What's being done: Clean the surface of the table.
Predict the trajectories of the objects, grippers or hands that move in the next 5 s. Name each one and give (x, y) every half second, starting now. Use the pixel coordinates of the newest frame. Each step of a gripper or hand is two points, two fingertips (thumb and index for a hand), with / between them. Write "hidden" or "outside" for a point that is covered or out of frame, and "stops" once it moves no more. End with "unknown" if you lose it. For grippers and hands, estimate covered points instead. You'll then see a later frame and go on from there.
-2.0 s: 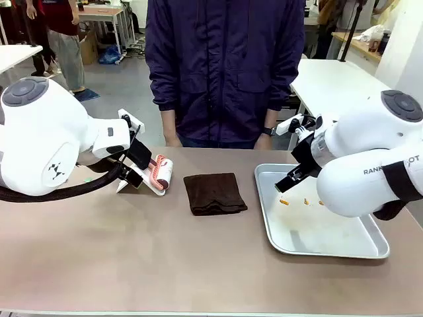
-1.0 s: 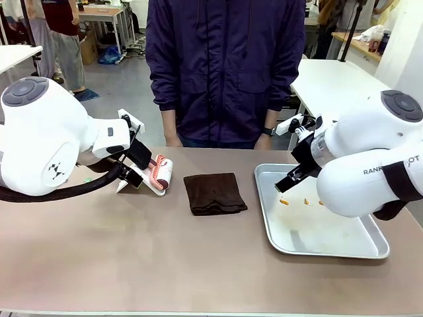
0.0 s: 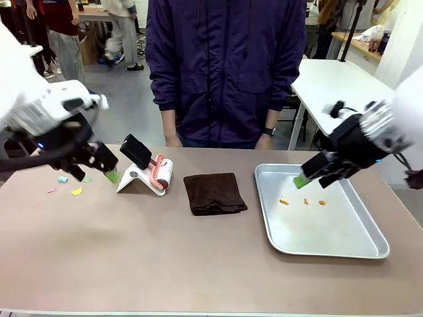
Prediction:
robot's left gripper: (116, 183)/(85, 180) (54, 126)/(42, 147) outside outside outside outside (68, 109)/(56, 133) (136, 132)/(115, 148) (129, 147)/(104, 157) (131, 141)/(108, 154) (132, 144)/(108, 157)
robot's right gripper: (319, 184)/(295, 183) (381, 172)/(377, 145) outside outside outside (418, 172)/(421, 142) (333, 162)/(317, 142) (271, 182)/(245, 172) (252, 190)/(226, 180) (252, 194)/(226, 184) (257, 195)/(229, 189)

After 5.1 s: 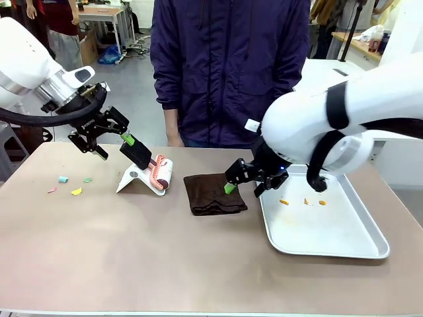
pink lint roller with black handle: (149, 164) (149, 164) (149, 164) (149, 164) (149, 164) (149, 164) (149, 164) (149, 164) (151, 161) (151, 149) (131, 135)
dark brown cloth: (214, 194) (214, 194) (214, 194) (214, 194) (214, 194) (214, 194) (214, 194) (213, 195) (213, 195) (212, 185) (232, 159)
robot's left gripper: (133, 146)/(109, 158) (140, 145)/(119, 159) (145, 146)/(124, 160) (146, 147)/(125, 161) (147, 147)/(126, 160) (144, 152)/(133, 159) (135, 153)/(133, 155) (138, 152)/(133, 155) (139, 149)/(134, 152) (139, 139)/(134, 143) (113, 126)/(111, 132)
robot's right gripper: (254, 195)/(227, 190) (241, 190)/(213, 185) (238, 190)/(211, 185) (238, 190)/(211, 186) (240, 190)/(212, 186) (231, 192)/(222, 191) (227, 192)/(227, 192) (228, 192)/(226, 192) (227, 191)/(225, 191) (222, 169)/(220, 168) (238, 142)/(238, 140)

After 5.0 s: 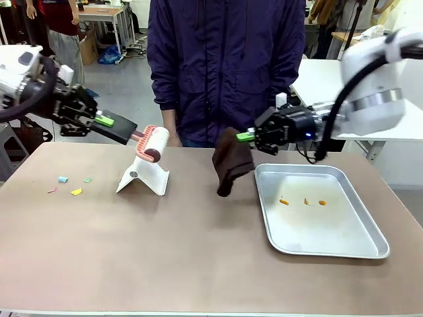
pink lint roller with black handle: (131, 135) (73, 124) (19, 138) (3, 147) stops
dark brown cloth: (232, 159) (274, 164) (342, 155) (366, 159) (366, 163) (366, 164) (366, 164) (366, 164) (359, 169) (347, 178) (336, 188)
hand on the right: (255, 153)/(260, 162) (255, 153)/(260, 162) (255, 153)/(260, 162) (255, 153)/(260, 162) (255, 153)/(260, 162) (260, 145)/(271, 157) (266, 135)/(285, 150) (267, 132)/(288, 150) (265, 132)/(286, 150) (262, 132)/(283, 150) (260, 133)/(281, 150)
robot's left gripper: (113, 126)/(111, 132) (47, 115)/(47, 123) outside outside stops
robot's right gripper: (238, 142)/(238, 140) (283, 141)/(283, 138) (353, 133)/(354, 130) (377, 143)/(378, 140) (376, 145)/(377, 142) (376, 145)/(377, 142) (376, 145)/(377, 142) (376, 145)/(377, 142) (373, 147)/(374, 144) (342, 167)/(341, 166) (341, 173)/(340, 172)

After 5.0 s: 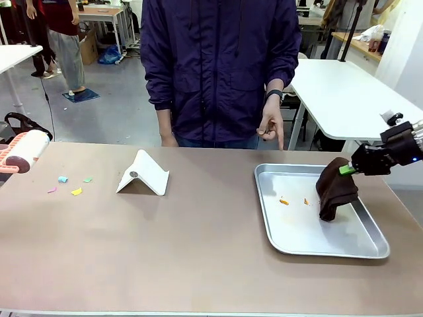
dark brown cloth: (336, 188) (334, 194) (332, 199) (326, 200) (319, 200) (304, 206) (295, 209) (302, 206) (313, 201) (320, 204) (320, 211)
hand on the left: (178, 151)/(172, 160) (171, 152)/(166, 160) (165, 152)/(160, 161) (161, 154)/(156, 163) (158, 156)/(153, 164) (167, 153)/(162, 162) (184, 152)/(178, 160) (190, 151)/(185, 160) (189, 151)/(184, 159) (188, 151)/(182, 159) (186, 151)/(180, 159)
hand on the right: (260, 133)/(281, 150) (255, 143)/(267, 156) (250, 153)/(254, 161) (250, 154)/(254, 163) (250, 156)/(254, 164) (251, 155)/(255, 163) (257, 153)/(262, 162) (261, 153)/(265, 162) (260, 153)/(265, 161) stops
robot's right gripper: (341, 173)/(340, 172) (343, 182)/(342, 181) (326, 193)/(325, 193) (323, 196)/(321, 196) (309, 199)/(307, 199) (286, 205)/(285, 205) (277, 211)/(276, 211) (285, 202)/(284, 201) (299, 194)/(298, 193) (310, 196)/(308, 195) (308, 208)/(307, 207)

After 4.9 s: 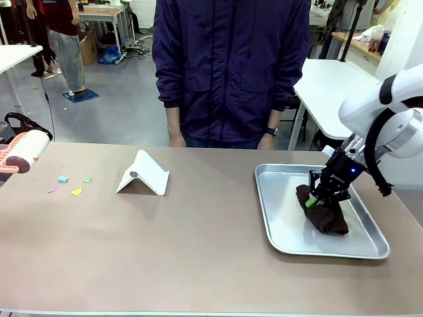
pink lint roller with black handle: (3, 149) (3, 149) (3, 149) (3, 149) (3, 149) (3, 149) (3, 149) (3, 149) (4, 150) (4, 159) (3, 173)
dark brown cloth: (323, 211) (309, 212) (301, 197) (335, 173) (357, 159) (362, 159) (360, 159) stops
robot's right gripper: (309, 207)/(308, 206) (297, 202)/(295, 201) (305, 182)/(304, 180) (340, 148)/(341, 146) (369, 139)/(371, 136) stops

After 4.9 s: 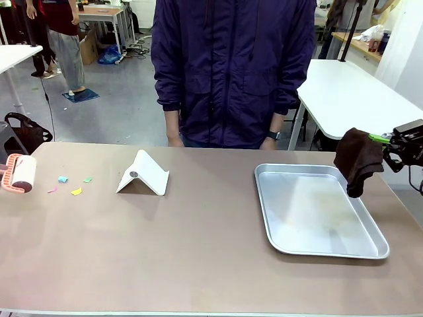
pink lint roller with black handle: (1, 170) (8, 186) (14, 188) (26, 186) (46, 183) (68, 180) (71, 180) (38, 158) (5, 137) hidden hidden
yellow paper scrap: (77, 192) (77, 192) (77, 192) (77, 192) hidden (87, 180) (91, 178) hidden hidden hidden hidden
robot's left gripper: outside outside outside (1, 181)/outside (27, 180)/(23, 185) (49, 179)/(45, 184) (53, 180)/(50, 185) (40, 169)/(37, 174) outside outside outside

